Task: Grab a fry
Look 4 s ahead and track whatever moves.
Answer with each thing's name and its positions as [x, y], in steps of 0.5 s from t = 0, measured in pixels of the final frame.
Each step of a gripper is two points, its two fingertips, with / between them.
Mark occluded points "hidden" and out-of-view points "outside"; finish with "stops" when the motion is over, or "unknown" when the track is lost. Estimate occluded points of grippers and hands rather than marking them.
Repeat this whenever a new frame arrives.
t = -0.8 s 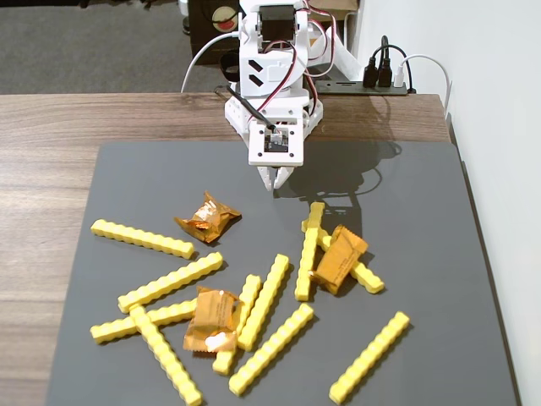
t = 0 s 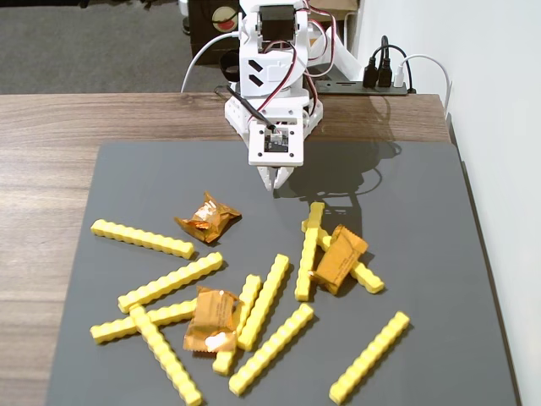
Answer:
yellow crinkle fry: [309, 251] [309, 251] [309, 251] [309, 251] [309, 251] [309, 251] [309, 251] [309, 244] [276, 207]
orange wrapped candy: [340, 259] [340, 259] [340, 259] [340, 259] [340, 259] [340, 259] [340, 259] [336, 258] [322, 264]
gripper: [271, 187]/[271, 187] [277, 187]/[277, 187] [275, 183]/[275, 183] [302, 173]/[303, 173] [313, 192]/[325, 194] [304, 212]/[330, 216] [305, 222]/[322, 225] [306, 215]/[312, 216] [274, 182]/[280, 183]

